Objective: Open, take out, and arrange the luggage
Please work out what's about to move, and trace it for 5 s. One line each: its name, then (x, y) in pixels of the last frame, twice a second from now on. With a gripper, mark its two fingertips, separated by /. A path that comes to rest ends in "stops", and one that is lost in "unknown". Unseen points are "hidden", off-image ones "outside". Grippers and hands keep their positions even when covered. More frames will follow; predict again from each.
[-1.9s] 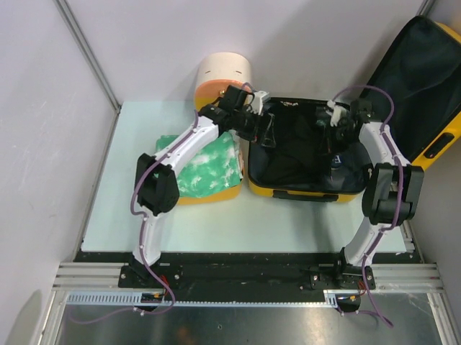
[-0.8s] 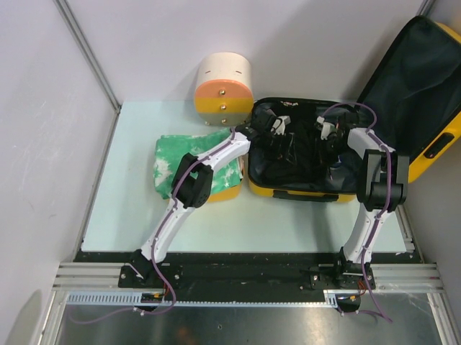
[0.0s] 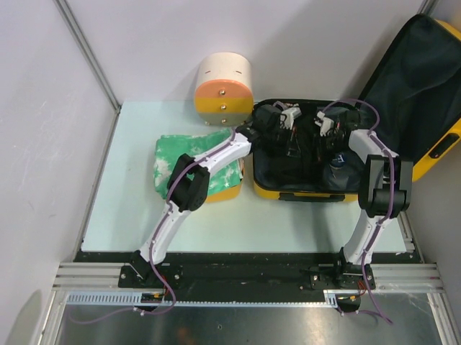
large black garment: (299, 147) (263, 147) (220, 158) (196, 160) stops
small black garment: hidden (286, 128) (286, 128) (286, 128) (286, 128) (286, 128) (286, 128) (286, 128) (287, 131) (287, 135) (287, 140)
robot's left gripper: (302, 156)/(302, 156) (275, 137)/(275, 137) (202, 159)/(202, 159) (172, 166)/(172, 166) (175, 171)/(175, 171) (154, 158)/(174, 159) (141, 132)/(164, 133) (142, 133)/(165, 133) (145, 133)/(167, 132) (155, 130)/(175, 131) (155, 129)/(176, 130)
robot's right gripper: (306, 163)/(306, 163) (286, 143)/(287, 142) (247, 150)/(252, 145) (217, 155)/(222, 148) (216, 171)/(222, 164) (257, 127)/(267, 120) (275, 140)/(288, 131) (271, 156)/(278, 140) (276, 147)/(276, 147) (269, 150)/(277, 142) (291, 161)/(296, 149)

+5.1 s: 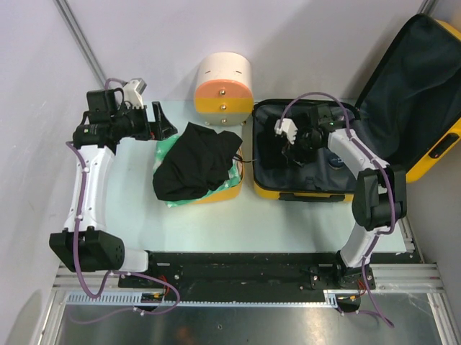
small black garment: (287, 142) (286, 142) (286, 137) (284, 130) (269, 133) (254, 135) (226, 140) (197, 153) (197, 154) (197, 154) (189, 155)
robot's left gripper: (156, 129)/(176, 130) (156, 129)/(176, 130) (156, 129)/(176, 130) (156, 129)/(176, 130) (157, 134)/(177, 133) (150, 146)/(171, 141) (142, 159)/(163, 151) (137, 159)/(157, 151) (174, 125)/(195, 135) (237, 135)/(247, 153) (238, 148)/(245, 165)
robot's right gripper: (288, 164)/(292, 150) (282, 168)/(284, 155) (281, 153)/(281, 153) (293, 135)/(293, 135) (282, 122)/(282, 122) (254, 120)/(254, 120) (203, 127)/(203, 127) (166, 165)/(175, 167) (213, 108)/(229, 106) (286, 110)/(304, 112) (300, 107)/(319, 110)

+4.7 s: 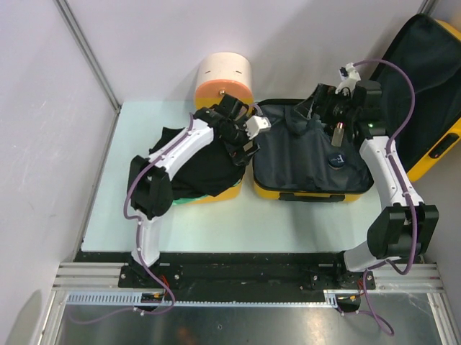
large black garment: (195, 165) (180, 168) (133, 173) (111, 177) stops
small black garment: (197, 154) (181, 156) (131, 160) (111, 163) stops
yellow basket: (202, 173) (187, 174) (144, 179) (126, 181) stops
green tie-dye cloth: (197, 168) (181, 171) (134, 176) (115, 180) stops
robot's left gripper: (241, 145)/(248, 164) (229, 151)/(235, 169) (173, 159)/(183, 175) (158, 159)/(169, 176) (176, 90)/(195, 108) (203, 101)/(221, 103) (210, 135)/(222, 129) (224, 122)/(231, 118) (225, 123)/(232, 119) (223, 130)/(228, 124) (225, 123)/(229, 118)
robot's right gripper: (296, 108)/(315, 110) (303, 106)/(322, 110) (303, 106)/(320, 110) (301, 107)/(319, 110) (307, 115)/(328, 110) (319, 124)/(339, 119) (324, 131)/(345, 129) (329, 138)/(351, 136) (331, 138)/(352, 137) (331, 142)/(353, 141) (332, 143)/(354, 142)

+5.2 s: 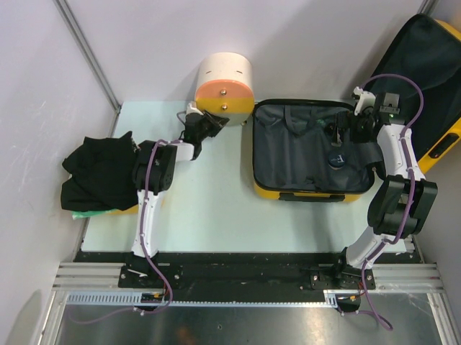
round dark blue compact: (336, 160) (336, 160) (336, 160) (336, 160) (336, 160) (330, 155) (289, 128) (247, 160) (227, 174) stops
grey-green drawer: (224, 115) (225, 125) (224, 129) stops
robot's left gripper: (226, 121)/(228, 119) (226, 132)/(227, 129) (226, 148)/(233, 135) (213, 149)/(223, 140) (203, 136)/(215, 136) (201, 129)/(215, 131) (179, 113)/(195, 114) (154, 125)/(172, 123) (155, 136)/(174, 133) (177, 123)/(196, 131) (218, 159)/(229, 176)
robot's right gripper: (333, 141)/(355, 139) (333, 141)/(355, 139) (334, 144)/(356, 141) (332, 162)/(350, 154) (329, 168)/(344, 158) (330, 163)/(341, 156) (273, 123)/(281, 110) (222, 170)/(223, 155) (225, 186)/(224, 169) (220, 153)/(224, 132) (284, 133)/(299, 120)

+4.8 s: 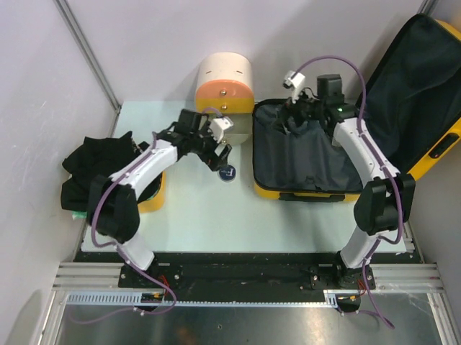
round dark blue compact: (227, 173) (227, 173) (227, 173) hidden hidden hidden (228, 132) (228, 132) hidden hidden hidden
grey-green drawer: (224, 129) (224, 129) (224, 129) (224, 129) (224, 129) (224, 129) (224, 129) (224, 129) (224, 124) (224, 117) (224, 115)
robot's left gripper: (214, 149)/(226, 165) (223, 167)/(232, 183) (224, 167)/(230, 179) (218, 101)/(230, 112) (218, 122)/(232, 125) (218, 125)/(232, 125) (217, 126)/(234, 127) (216, 141)/(218, 143) (220, 133)/(221, 133) (222, 115)/(224, 117) (218, 124)/(225, 128)
robot's right gripper: (270, 127)/(283, 110) (298, 132)/(315, 122) (304, 132)/(321, 122) (305, 131)/(323, 122) (307, 135)/(324, 127) stops

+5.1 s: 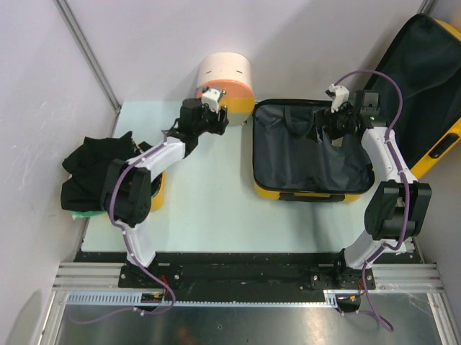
yellow drawer: (224, 103) (224, 103) (224, 103) (224, 103) (224, 103) (225, 105) (224, 112) stops
robot's left gripper: (214, 116)/(227, 121) (213, 124)/(224, 113) (224, 117)/(229, 108) (226, 117)/(229, 108) (226, 109)/(228, 103) (226, 110)/(228, 107) (226, 122)/(227, 119) (225, 141)/(232, 125) (205, 132)/(216, 120) (193, 124)/(206, 117) (187, 104)/(202, 103)
robot's right gripper: (308, 136)/(327, 129) (310, 137)/(328, 129) (313, 137)/(333, 130) (315, 137)/(335, 131) (313, 139)/(333, 132) (313, 139)/(333, 133) (315, 139)/(335, 132) (320, 140)/(340, 135) (333, 134)/(350, 135) (330, 135)/(344, 137) (330, 135)/(338, 137)

